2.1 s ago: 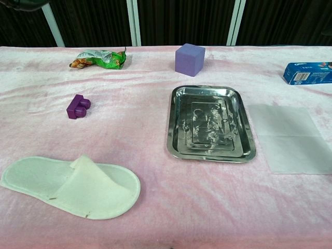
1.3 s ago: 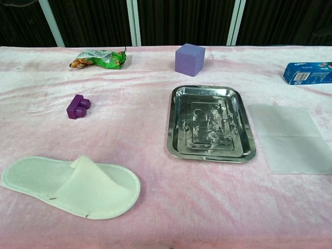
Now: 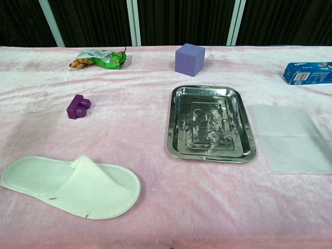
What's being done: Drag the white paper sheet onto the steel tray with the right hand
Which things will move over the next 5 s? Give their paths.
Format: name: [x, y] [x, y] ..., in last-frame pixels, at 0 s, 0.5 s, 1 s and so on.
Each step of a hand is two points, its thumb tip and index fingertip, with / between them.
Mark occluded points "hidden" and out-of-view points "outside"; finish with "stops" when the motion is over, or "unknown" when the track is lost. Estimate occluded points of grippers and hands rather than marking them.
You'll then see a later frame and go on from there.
white paper sheet: [292, 139] [292, 139] [292, 139] [292, 139] [292, 138] [292, 136] [290, 129] [278, 121] [248, 117] [223, 114] [205, 118]
right robot hand: outside outside [331, 171]/[320, 137] [327, 173]/[315, 147] [322, 169]/[315, 156] [320, 166]/[317, 158] [315, 151]/[314, 146] [291, 131]/[291, 124] [252, 128]/[251, 119] [231, 127]/[230, 120] [224, 134]/[224, 131]

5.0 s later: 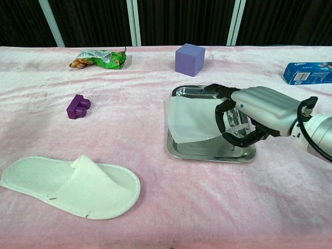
white paper sheet: [203, 118] [203, 122] [208, 120] [210, 121] stops
right robot hand: [224, 135]/[223, 131] [218, 146]/[218, 142] [224, 142]/[224, 139] [225, 143]/[225, 139] [225, 143]/[224, 139] [224, 144]/[224, 140] [224, 146]/[224, 142] [224, 148]/[221, 142] [224, 149]/[219, 140] [226, 149]/[216, 133] [227, 150]/[215, 131]

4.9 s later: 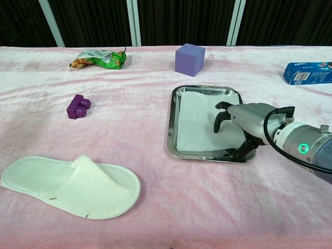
right robot hand: [226, 150]/[215, 132] [228, 150]/[215, 129] [233, 150]/[216, 123] [243, 148]/[223, 120] [231, 134]/[212, 104] [213, 132]/[197, 103] [212, 139]/[194, 113] [213, 141]/[194, 116] [215, 139]/[195, 117] [211, 138]/[190, 116] [211, 139]/[191, 116]

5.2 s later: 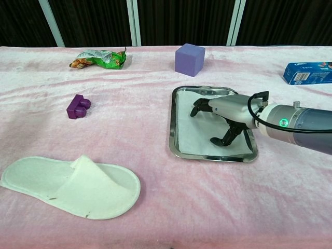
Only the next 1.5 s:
right robot hand: [211, 140]/[191, 116] [210, 136]/[191, 110] [236, 118]/[217, 88] [275, 96]/[257, 63]

